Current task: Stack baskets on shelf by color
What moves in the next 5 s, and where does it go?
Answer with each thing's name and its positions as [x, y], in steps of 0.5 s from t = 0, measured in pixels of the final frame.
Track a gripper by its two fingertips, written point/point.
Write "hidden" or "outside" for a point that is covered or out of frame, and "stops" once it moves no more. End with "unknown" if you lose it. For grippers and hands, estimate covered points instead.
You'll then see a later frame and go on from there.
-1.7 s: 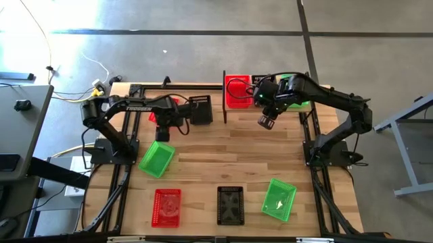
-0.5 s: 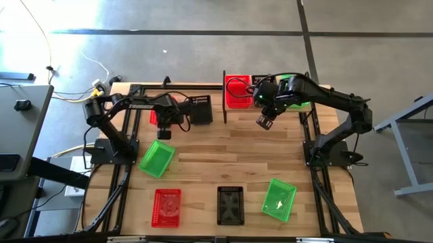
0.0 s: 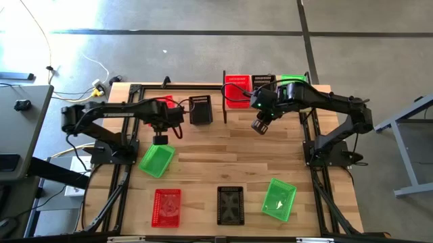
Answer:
red plastic basket: [162, 111] [174, 118] [186, 124] [187, 127] [189, 132] [191, 136] [201, 144] [203, 147] [200, 140] [200, 137] [201, 133]
robot's left gripper: [162, 126]/[162, 126] [173, 134]/[173, 134] [182, 143]/[182, 143] [186, 145]/[186, 145] [187, 153]/[187, 153] [189, 155]/[189, 155] [189, 159]/[189, 159] [190, 159]/[190, 159] [186, 150]/[186, 150] [187, 144]/[187, 144] [187, 142]/[187, 142]
robot's right gripper: [259, 118]/[261, 115] [241, 121]/[243, 118] [234, 120]/[235, 117] [226, 121]/[227, 119] [227, 121]/[228, 119] [230, 122]/[232, 120] [225, 141]/[225, 137] [220, 141]/[220, 137] [216, 134]/[218, 131] stops

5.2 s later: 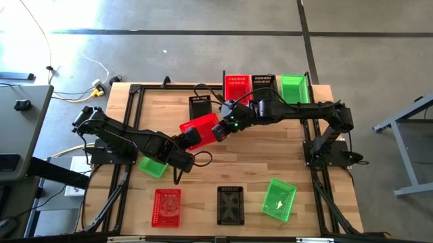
red plastic basket: [201, 132] [207, 129] [213, 130] [217, 115] [236, 92] [247, 78] [246, 76] [245, 82] [244, 85] [243, 87] [242, 89]
robot's left gripper: [189, 139]/[188, 139] [192, 135]/[187, 139] [187, 129]/[182, 137] [182, 116]/[179, 127] [178, 115]/[179, 126] [181, 111]/[184, 121] stops
robot's right gripper: [217, 129]/[218, 128] [219, 121]/[219, 121] [227, 122]/[227, 122] [231, 103]/[231, 103] [243, 77]/[243, 77] [253, 61]/[253, 61] [248, 59]/[248, 59] [246, 68]/[246, 68] [244, 70]/[244, 70] [242, 73]/[242, 73] [241, 73]/[241, 72]

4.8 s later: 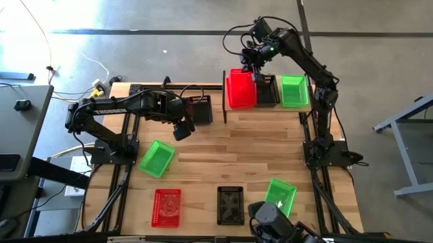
robot's left gripper: [182, 112]/[186, 122] [182, 112]/[186, 122] [182, 112]/[186, 121] [180, 108]/[184, 118] [178, 108]/[181, 119] [179, 108]/[182, 118] [179, 108]/[182, 118] [176, 104]/[182, 113] [175, 99]/[182, 107] [177, 102]/[185, 106] [180, 110]/[188, 111]
robot's right gripper: [241, 73]/[241, 73] [240, 71]/[240, 68] [244, 82]/[243, 79] [238, 100]/[238, 96] [244, 116]/[244, 113] [244, 111]/[244, 108] [243, 106]/[244, 103] [244, 111]/[245, 108] [244, 120]/[244, 116] [245, 117]/[246, 114] [245, 111]/[246, 107]

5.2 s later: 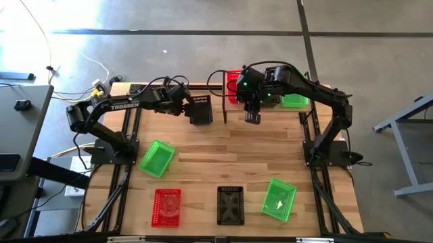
black plastic basket: [201, 110] [201, 110] [200, 111] [200, 111] [196, 107] [195, 104] [194, 100] [194, 98] [196, 99] [198, 101] [204, 102]
robot's left gripper: [182, 111]/[190, 112] [186, 115]/[194, 116] [189, 116]/[193, 117] [189, 113]/[189, 113] [184, 106]/[184, 106] [181, 104]/[181, 104] [181, 97]/[181, 97] [181, 97]/[181, 97] [181, 97]/[181, 97] [182, 98]/[184, 100] [182, 99]/[188, 106]
robot's right gripper: [244, 109]/[245, 105] [244, 109]/[245, 105] [244, 109]/[244, 105] [241, 110]/[242, 107] [228, 116]/[230, 113] [220, 111]/[224, 108] [214, 106]/[220, 103] [206, 104]/[212, 102] [203, 101]/[208, 99] [205, 98]/[205, 98] [215, 97]/[215, 97]

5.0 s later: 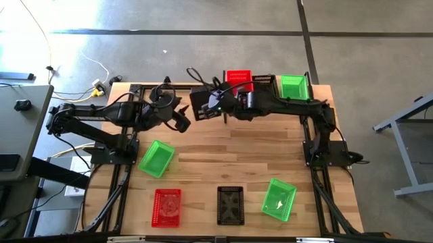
black plastic basket: [206, 102] [227, 94] [254, 78] [269, 77] [270, 81] [267, 83] [266, 84] [265, 84] stops
robot's right gripper: [217, 97]/[217, 97] [238, 88]/[238, 88] [262, 73]/[262, 73] [278, 75]/[278, 75] [278, 79]/[278, 79] [274, 81]/[274, 81] [275, 81]/[275, 81] [273, 82]/[273, 82] stops

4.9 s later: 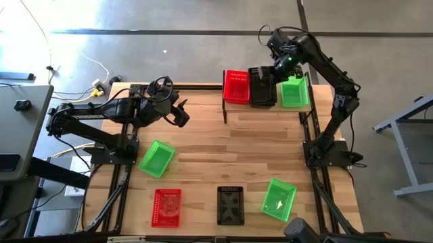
robot's left gripper: [180, 92]/[187, 99] [180, 92]/[187, 99] [180, 92]/[187, 99] [182, 94]/[189, 101] [186, 103]/[192, 111] [184, 114]/[189, 122] [183, 118]/[187, 125] [179, 119]/[184, 126] [172, 121]/[178, 128] stops
robot's right gripper: [272, 84]/[272, 84] [270, 84]/[272, 84] [271, 82]/[276, 82] [271, 85]/[275, 83] [262, 105]/[265, 101] [259, 135]/[262, 131] [272, 171]/[275, 166] [276, 203]/[277, 198] [275, 218]/[275, 212] [274, 218]/[275, 213] [275, 218]/[276, 216]

